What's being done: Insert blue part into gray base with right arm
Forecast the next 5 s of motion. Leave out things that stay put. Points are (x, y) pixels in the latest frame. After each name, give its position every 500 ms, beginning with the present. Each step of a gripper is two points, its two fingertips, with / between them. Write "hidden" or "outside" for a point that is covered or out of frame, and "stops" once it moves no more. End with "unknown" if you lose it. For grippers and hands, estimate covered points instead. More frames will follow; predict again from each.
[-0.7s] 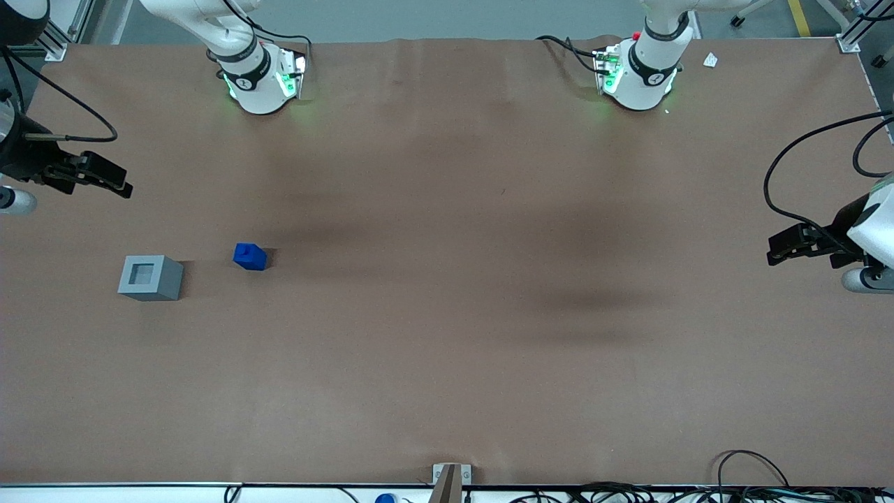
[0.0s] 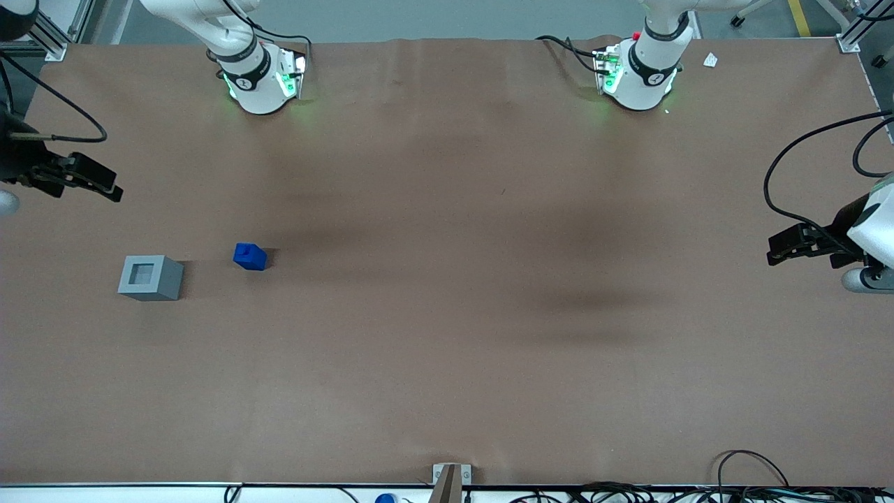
blue part: (250, 257) (250, 257) (250, 257) (250, 257) (250, 257) (250, 257) (250, 258) (243, 262) (218, 269) (166, 268) (134, 261)
left gripper: (121, 196)/(116, 177) (162, 222)/(158, 208) (201, 242)/(199, 231) (234, 247)/(235, 236) (254, 246)/(258, 235) (259, 251)/(264, 240) (261, 256)/(266, 245) (254, 260)/(260, 247) (229, 266)/(234, 255) (178, 264)/(180, 252) (147, 256)/(145, 242)

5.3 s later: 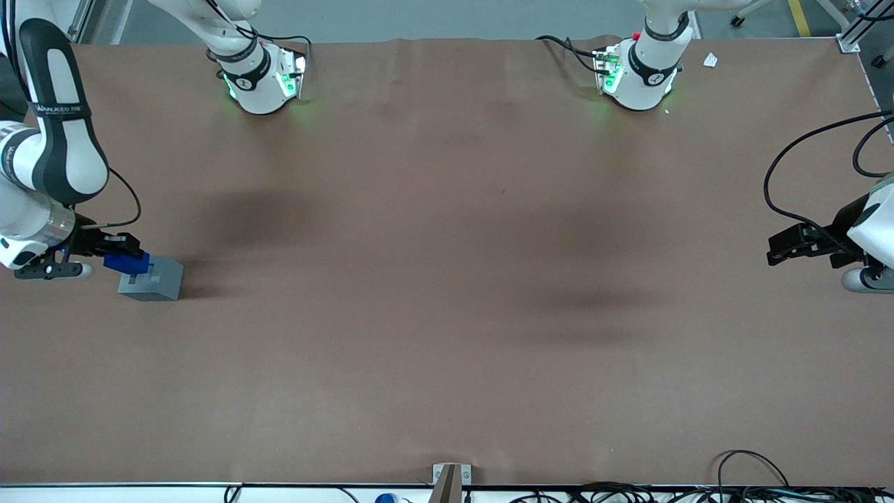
left gripper: (141, 254)/(138, 242) (143, 261)/(140, 249) (145, 263)/(142, 250) (144, 267)/(141, 254) (147, 268)/(144, 255) (150, 257)/(145, 246) (150, 243)/(145, 231) (151, 228)/(145, 216) (143, 213)/(137, 199) (123, 201)/(116, 182) (116, 196)/(109, 176)

